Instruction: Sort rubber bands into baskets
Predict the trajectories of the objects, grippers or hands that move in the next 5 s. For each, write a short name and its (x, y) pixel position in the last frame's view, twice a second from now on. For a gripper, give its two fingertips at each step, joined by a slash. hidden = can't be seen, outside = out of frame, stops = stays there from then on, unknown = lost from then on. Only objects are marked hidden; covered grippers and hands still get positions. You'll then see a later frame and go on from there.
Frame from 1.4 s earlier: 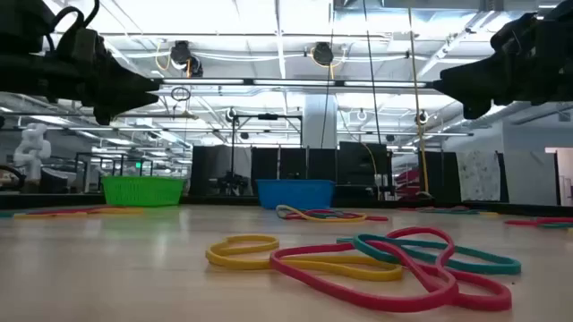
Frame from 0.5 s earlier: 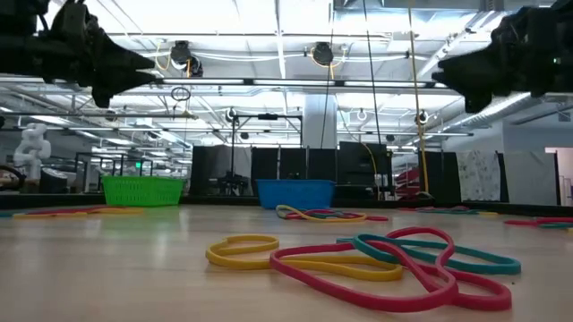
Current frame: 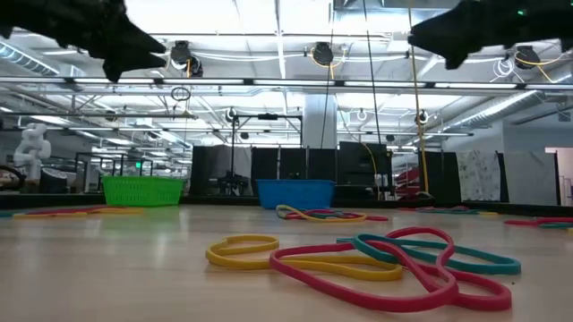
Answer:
yellow rubber band: (321, 214) (321, 214) (321, 214) (321, 214) (321, 214) (322, 214) (322, 214) (322, 214) (312, 194) (318, 140) (300, 133)
robot's left gripper: (170, 66)/(169, 54) (216, 78)/(213, 67) (270, 116)/(265, 113) (287, 184)/(278, 187) (291, 202)/(282, 206) (286, 205)/(276, 208) (283, 206)/(279, 207) (280, 207)/(279, 208) (291, 163)/(291, 163) (314, 84)/(314, 84) (305, 84)/(305, 84)
robot's right gripper: (405, 33)/(403, 42) (359, 71)/(355, 79) (376, 90)/(364, 101) (379, 136)/(372, 140) (377, 137)/(377, 137) stops

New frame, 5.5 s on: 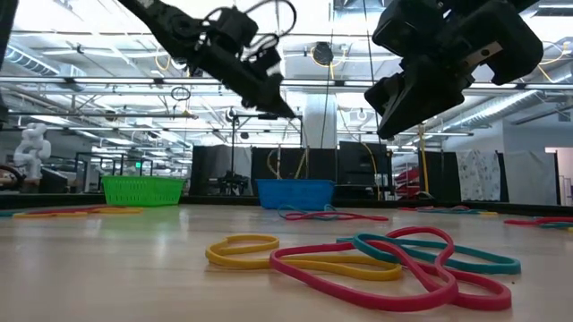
yellow rubber band: (288, 154) (296, 170) hidden hidden hidden hidden hidden hidden hidden hidden hidden
yellow rubber band: (302, 259) (302, 259) (302, 259) (302, 259) (302, 259) (302, 259) (302, 259) (302, 259) (302, 259) (278, 215) (267, 65)
red rubber band: (364, 276) (364, 276) (364, 276) (364, 276) (364, 276) (364, 276) (364, 276) (364, 276) (364, 276) (369, 246) (360, 274)
robot's left gripper: (295, 118)/(295, 118) (292, 143)/(293, 143) (284, 137)/(288, 137) (264, 86)/(265, 81) (240, 58)/(228, 46) (238, 92)/(209, 77) (240, 185)/(176, 182) (243, 244)/(186, 247) (223, 271)/(177, 277) (233, 169)/(231, 169) (269, 46)/(269, 45)
robot's right gripper: (380, 135)/(380, 135) (380, 135)/(380, 135) (379, 136)/(379, 136) (379, 136)/(379, 136) (378, 133)/(378, 133) (382, 121)/(382, 121) (405, 66)/(405, 66) (412, 64)/(412, 64) (412, 64)/(412, 64) (412, 65)/(412, 65) (414, 72)/(414, 72)

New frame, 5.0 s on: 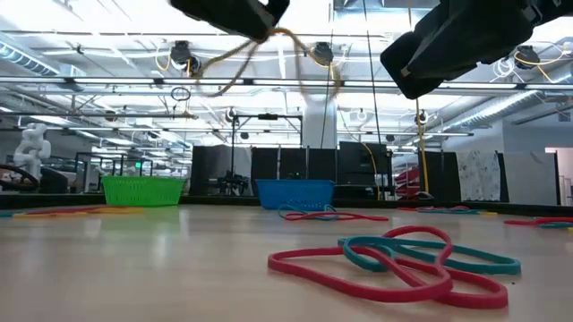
yellow rubber band: (267, 65) (290, 132) (291, 152) (292, 165) (294, 174) (295, 182) hidden hidden hidden hidden hidden
robot's left gripper: (269, 46)/(269, 45) (292, 111)/(292, 111) (295, 118)/(295, 118) (296, 151)/(296, 151) (303, 159)/(303, 159) (296, 167)/(297, 168) (280, 145)/(282, 144) (255, 108)/(254, 103) (321, 86)/(319, 80) (275, 147)/(273, 145) (176, 155)/(174, 155)
robot's right gripper: (414, 72)/(414, 72) (373, 105)/(373, 105) (335, 135)/(335, 135) (335, 143)/(335, 143) (336, 142)/(336, 142) (338, 145)/(338, 145) (343, 144)/(343, 144) (357, 118)/(357, 118) (411, 124)/(411, 124) (391, 109)/(391, 109) (348, 127)/(348, 127)

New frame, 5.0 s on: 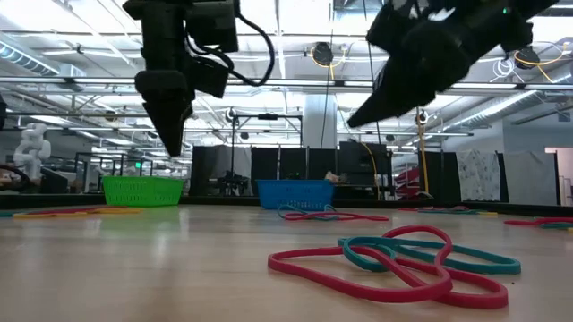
yellow rubber band: (98, 212) (98, 212) (98, 212) (98, 212) (103, 209) (109, 206) (133, 172) (157, 139) (124, 92) (168, 113) (240, 134)
red rubber band: (73, 210) (73, 210) (73, 210) (73, 210) (73, 210) (73, 210) (110, 200) (147, 191) (123, 207) (116, 211) (116, 211)
robot's left gripper: (176, 155)/(174, 155) (140, 187)/(144, 186) (133, 200)/(137, 201) (139, 203)/(142, 204) (133, 217)/(134, 218) (152, 190)/(152, 190) (156, 131)/(156, 131) (163, 88)/(163, 88) (147, 46)/(147, 46) (186, 83)/(186, 83) (270, 95)/(270, 95)
robot's right gripper: (348, 127)/(348, 127) (336, 124)/(336, 124) (336, 124)/(336, 124) (336, 124)/(336, 124) (338, 126)/(338, 126) (339, 128)/(339, 128) (340, 129)/(340, 129) (339, 128)/(339, 128) (338, 127)/(338, 127) (330, 127)/(330, 127) (337, 116)/(337, 116)

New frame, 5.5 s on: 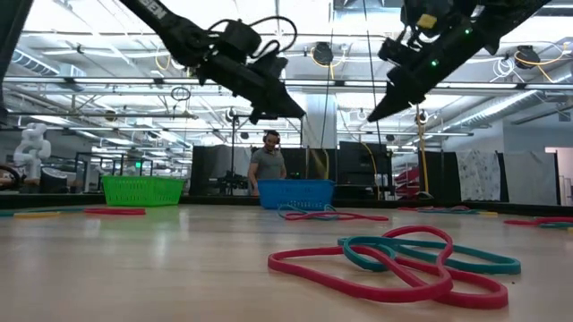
yellow rubber band: (312, 150) (300, 169) (286, 174) hidden hidden hidden hidden hidden hidden hidden hidden
robot's left gripper: (305, 114)/(305, 114) (296, 144)/(296, 144) (289, 149)/(290, 148) (278, 148)/(283, 146) (217, 118)/(217, 112) (117, 92)/(111, 78) outside outside outside outside outside
robot's right gripper: (370, 122)/(370, 122) (375, 125)/(375, 125) (369, 119)/(369, 119) (369, 119)/(369, 119) (366, 110)/(366, 110) (357, 92)/(357, 92) (352, 64)/(352, 64) (360, 24)/(360, 24) (360, 22)/(360, 22) (359, 28)/(359, 28) (359, 29)/(359, 29)

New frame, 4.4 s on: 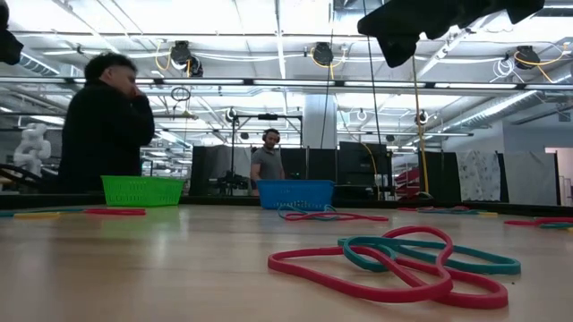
yellow rubber band: hidden hidden hidden hidden hidden (89, 108) (233, 111) (284, 128) (295, 148) hidden hidden
robot's left gripper: outside outside outside outside outside (82, 32)/(82, 32) (237, 80)/(237, 80) (284, 85)/(284, 85) (292, 119)/(292, 119) (293, 131)/(293, 131) (293, 145)/(293, 145)
robot's right gripper: (359, 28)/(359, 28) (359, 29)/(359, 29) (359, 28)/(359, 28) (359, 27)/(359, 27) (359, 27)/(359, 27) (361, 38)/(361, 38) (369, 98)/(369, 98) (387, 96)/(387, 96) (389, 97)/(389, 97) (387, 100)/(387, 100) (388, 109)/(388, 109)

